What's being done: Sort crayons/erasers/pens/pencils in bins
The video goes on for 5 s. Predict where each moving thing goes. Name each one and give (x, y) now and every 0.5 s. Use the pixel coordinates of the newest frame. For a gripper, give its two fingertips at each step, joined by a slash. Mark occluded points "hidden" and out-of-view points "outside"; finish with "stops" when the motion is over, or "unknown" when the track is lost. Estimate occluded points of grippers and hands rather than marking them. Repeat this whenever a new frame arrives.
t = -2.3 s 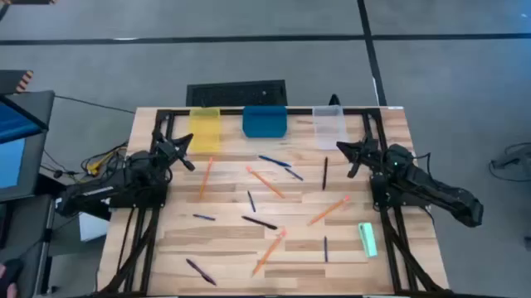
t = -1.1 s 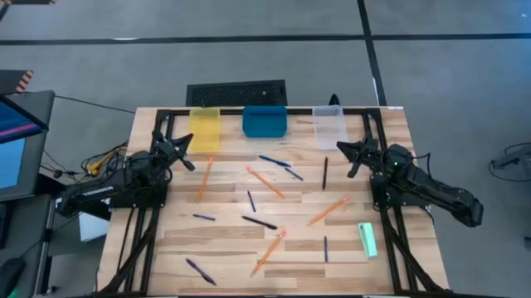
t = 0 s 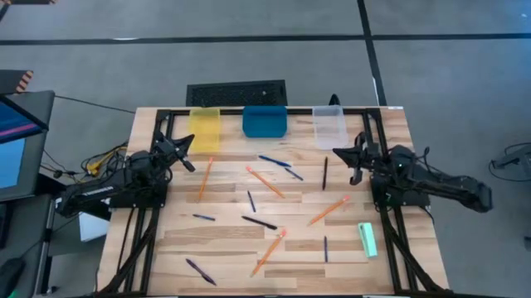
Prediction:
robot's right gripper: (333, 150)/(333, 150) (329, 152)/(329, 151) (323, 157)/(323, 157) (317, 158)/(317, 158) (307, 164)/(307, 164) (301, 168)/(301, 167) (295, 179)/(297, 173) (293, 181)/(296, 172) (292, 183)/(296, 174) (289, 182)/(293, 172) (292, 179)/(296, 170)

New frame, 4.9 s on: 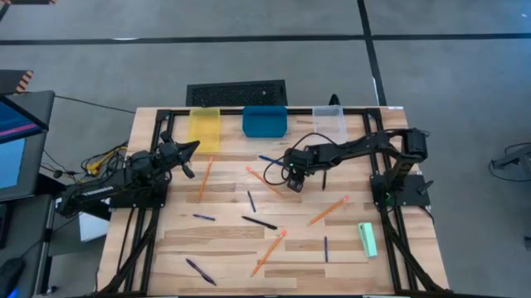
robot's right gripper: (292, 178)/(296, 169) (294, 177)/(296, 172) (297, 177)/(298, 174) (298, 175)/(299, 171) (295, 181)/(299, 172) (295, 179)/(297, 173) (296, 177)/(297, 175) (297, 175)/(297, 174) (307, 157)/(308, 156) (326, 125)/(327, 124) (325, 129)/(326, 128)

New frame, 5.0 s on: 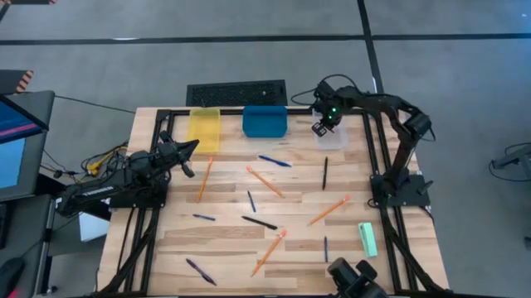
robot's left gripper: (199, 141)/(199, 141) (199, 142)/(199, 142) (199, 142)/(199, 142) (200, 143)/(200, 143) (200, 143)/(200, 143) (207, 145)/(207, 145) (211, 154)/(211, 154) (209, 170)/(210, 171) (199, 169)/(204, 172) (202, 171)/(207, 174) (203, 173)/(207, 176)
robot's right gripper: (325, 129)/(326, 128) (326, 126)/(328, 123) (322, 129)/(325, 126) (320, 128)/(320, 128) (302, 135)/(302, 134) (294, 137)/(295, 137) (298, 128)/(298, 128) (299, 132)/(299, 132) stops

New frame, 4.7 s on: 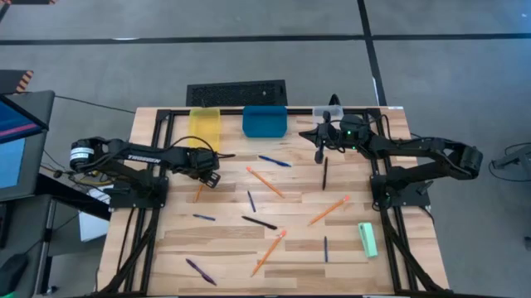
orange pencil: (204, 181) (204, 181) (204, 182) (218, 161) (207, 127) (203, 127) (203, 118) (205, 121) (207, 125) stops
robot's left gripper: (202, 172)/(207, 175) (204, 176)/(207, 177) (206, 178)/(206, 178) (221, 162)/(221, 162) (209, 124)/(210, 124) (204, 124)/(204, 124) (204, 115)/(204, 115) (207, 122)/(207, 123) (206, 124)/(206, 124) (204, 124)/(208, 126) (210, 116)/(210, 117)

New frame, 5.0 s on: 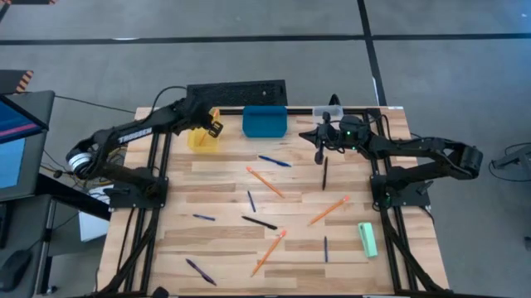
robot's left gripper: (210, 116)/(210, 117) (226, 139)/(226, 139) (239, 153)/(239, 153) (235, 163)/(235, 163) stops
robot's right gripper: (299, 135)/(299, 135) (297, 140)/(297, 139) (307, 167)/(307, 167) (321, 187)/(320, 182) (329, 190)/(322, 180) (331, 187)/(323, 182) (329, 185)/(323, 182) (327, 185)/(322, 182) (323, 185)/(321, 183) (301, 181)/(300, 179) (267, 138)/(266, 136)

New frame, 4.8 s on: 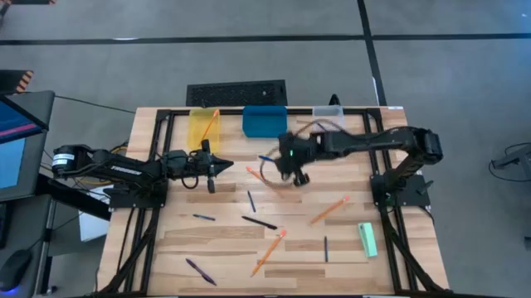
robot's left gripper: (234, 163)/(234, 163) (234, 163)/(234, 163) (234, 163)/(234, 163) (234, 163)/(234, 163) (234, 164)/(234, 164) (234, 166)/(234, 166) (234, 166)/(234, 166) (235, 179)/(235, 179) (215, 199)/(215, 202) (205, 207)/(205, 215) (205, 213)/(204, 221)
robot's right gripper: (279, 162)/(278, 160) (258, 120)/(258, 118) (257, 117)/(257, 115) (258, 124)/(258, 122) (255, 126)/(256, 121) (264, 122)/(264, 120) (277, 130)/(277, 129) (287, 145)/(287, 145) stops

